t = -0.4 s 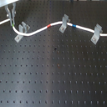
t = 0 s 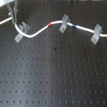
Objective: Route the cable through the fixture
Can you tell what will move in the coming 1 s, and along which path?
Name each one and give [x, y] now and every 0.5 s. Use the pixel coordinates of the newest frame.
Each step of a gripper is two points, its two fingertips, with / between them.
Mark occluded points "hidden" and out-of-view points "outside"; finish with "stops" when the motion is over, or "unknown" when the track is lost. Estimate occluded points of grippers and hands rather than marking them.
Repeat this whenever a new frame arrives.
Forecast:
robot gripper: [14, 24]/[16, 24] [18, 19]/[21, 18] [19, 20]/[21, 19]

